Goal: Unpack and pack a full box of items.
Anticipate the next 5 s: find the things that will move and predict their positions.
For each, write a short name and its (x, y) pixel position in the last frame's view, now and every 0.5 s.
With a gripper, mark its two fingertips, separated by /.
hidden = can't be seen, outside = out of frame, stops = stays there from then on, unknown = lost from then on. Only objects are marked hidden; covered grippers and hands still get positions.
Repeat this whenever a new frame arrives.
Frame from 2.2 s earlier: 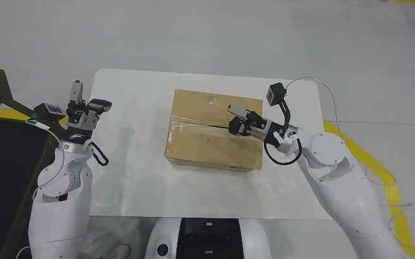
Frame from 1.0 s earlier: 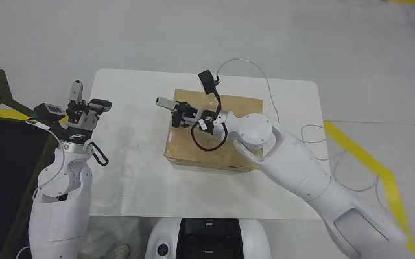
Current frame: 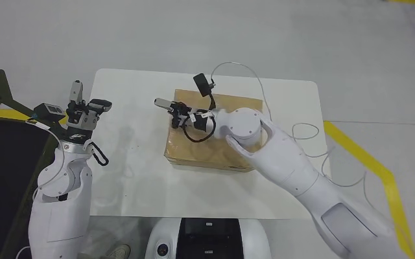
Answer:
clear tape strip: (201, 115) (205, 119) (211, 123) (216, 126) stops
robot's right gripper: (155, 99)/(175, 120) (166, 100)/(185, 123) (186, 100)/(201, 124) (205, 100)/(217, 125) (225, 101)/(236, 127) (242, 100)/(256, 124) (224, 101)/(229, 128) (233, 119)/(239, 147) (253, 116)/(255, 146) (262, 115)/(264, 144) (260, 130)/(260, 131)

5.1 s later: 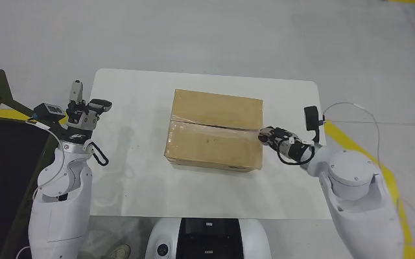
brown cardboard box: (215, 130) (215, 130) (215, 130) (216, 130) (217, 131) (220, 131) (224, 133) stops
clear tape strip: (219, 128) (217, 120) (217, 116) (218, 119) (220, 125) (222, 128) (226, 131) stops
robot's right gripper: (260, 129)/(260, 129) (259, 110)/(259, 110) (261, 103)/(261, 103) (258, 112)/(258, 113) (267, 122)/(268, 122) (270, 128)/(270, 128) (270, 127)/(272, 131) (273, 119)/(283, 133) (280, 116)/(280, 116) (243, 120)/(243, 120) (234, 124)/(234, 124)

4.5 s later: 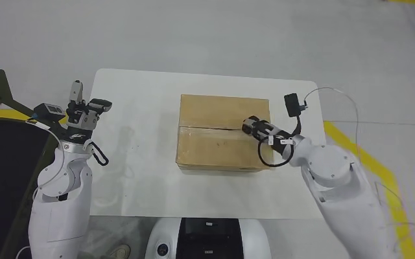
robot's right gripper: (243, 120)/(243, 120) (234, 124)/(234, 124) (238, 124)/(238, 124) (260, 122)/(260, 123) (272, 121)/(272, 122) (262, 124)/(262, 124) (265, 122)/(265, 122) (265, 124)/(265, 124) (254, 126)/(254, 126) (230, 125)/(231, 125) (216, 127)/(216, 127)

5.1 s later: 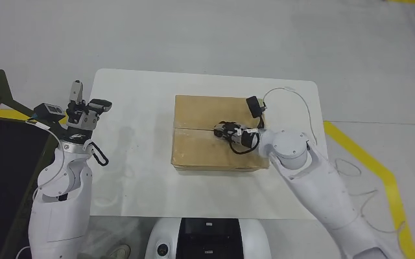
robot's right gripper: (214, 126)/(214, 126) (199, 125)/(199, 125) (184, 128)/(184, 128) (171, 128)/(171, 128) (165, 129)/(165, 129) (175, 114)/(175, 114) (221, 103)/(221, 103) (250, 101)/(250, 101) (250, 100)/(250, 101) (262, 100)/(262, 101) (293, 102)/(293, 102)

